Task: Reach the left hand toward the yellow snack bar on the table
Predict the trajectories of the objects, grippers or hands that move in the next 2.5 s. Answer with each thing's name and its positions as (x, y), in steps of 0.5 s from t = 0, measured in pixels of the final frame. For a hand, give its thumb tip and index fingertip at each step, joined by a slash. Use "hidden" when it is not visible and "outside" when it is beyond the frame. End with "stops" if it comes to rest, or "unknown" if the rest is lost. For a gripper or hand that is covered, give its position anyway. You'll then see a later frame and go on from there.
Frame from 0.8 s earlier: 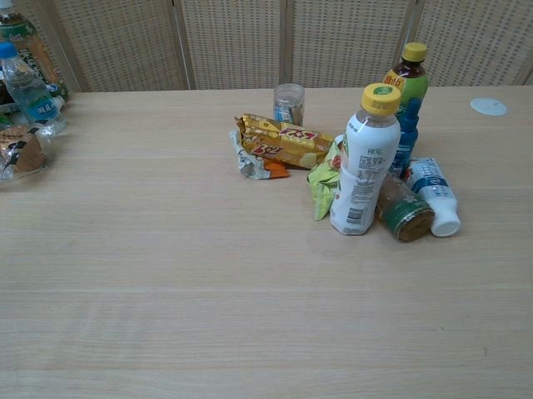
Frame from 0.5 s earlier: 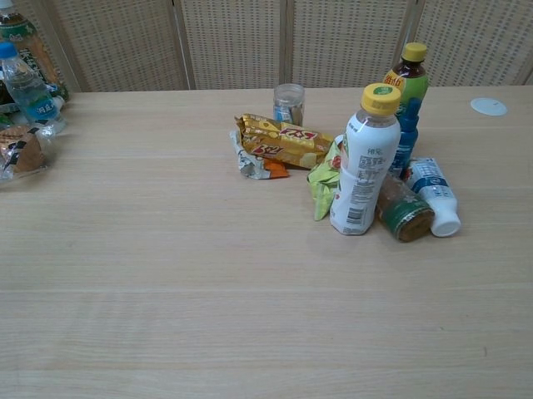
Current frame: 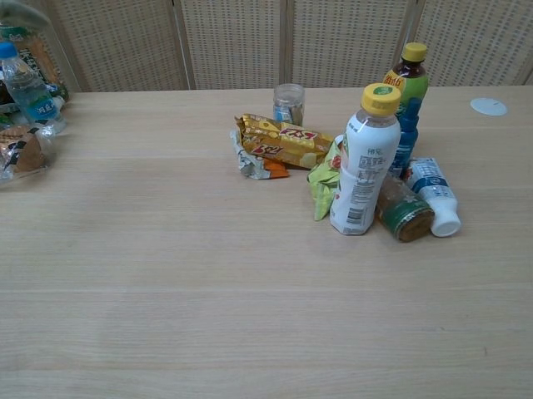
yellow snack packet: (285, 142) (285, 142) (285, 142) (285, 142) (285, 149) (287, 131)
left robot hand: (0, 104)/(47, 22) (146, 135)/(191, 55) (214, 158)/(250, 91) (233, 171)/(263, 107) (246, 175)/(260, 132) (257, 147)/(267, 107)

